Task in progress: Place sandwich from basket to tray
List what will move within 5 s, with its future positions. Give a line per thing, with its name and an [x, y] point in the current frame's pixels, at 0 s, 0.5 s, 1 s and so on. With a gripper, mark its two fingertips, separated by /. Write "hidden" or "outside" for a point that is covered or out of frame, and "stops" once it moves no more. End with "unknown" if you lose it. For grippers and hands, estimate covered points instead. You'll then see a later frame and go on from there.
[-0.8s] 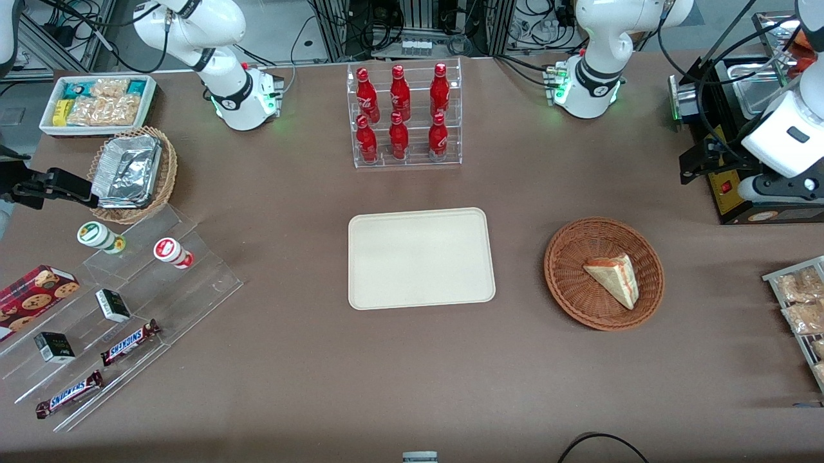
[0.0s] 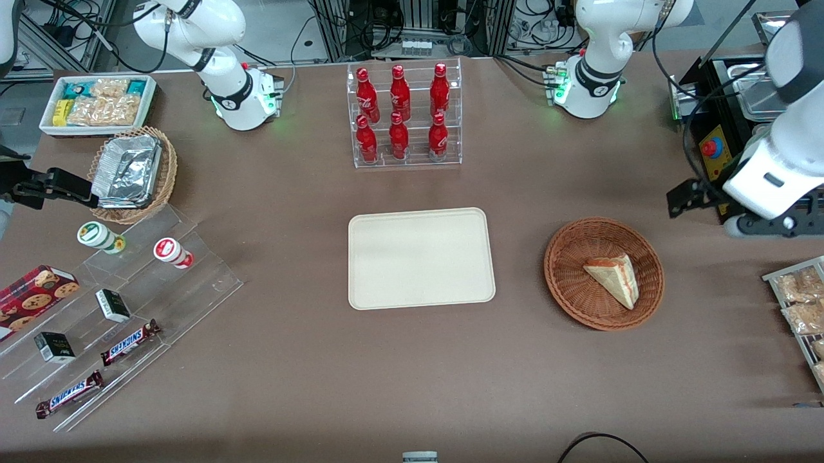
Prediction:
triangular sandwich: [615, 278] [615, 278] [615, 278] [615, 278] [615, 278] [616, 280] [618, 280] [621, 271] [534, 266] [458, 266] [436, 264]
gripper: [673, 214]/[726, 213] [653, 247]/[697, 241] [629, 256]/[662, 241] [619, 266]/[641, 242] [607, 273]/[626, 250] [605, 274]/[620, 256] [613, 275]/[618, 268] [618, 259]/[622, 255] [525, 241]/[531, 239] [449, 240]/[455, 239] [421, 242]/[427, 241]

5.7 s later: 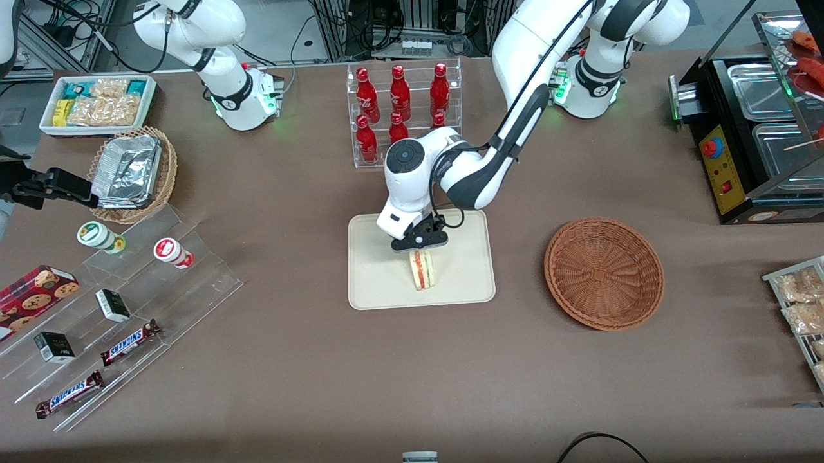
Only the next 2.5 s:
gripper: [412, 244]/[425, 241] [400, 243]/[435, 232] [462, 237]/[499, 216] [576, 232]/[619, 210] [683, 179]/[736, 171] [708, 174]/[763, 172]

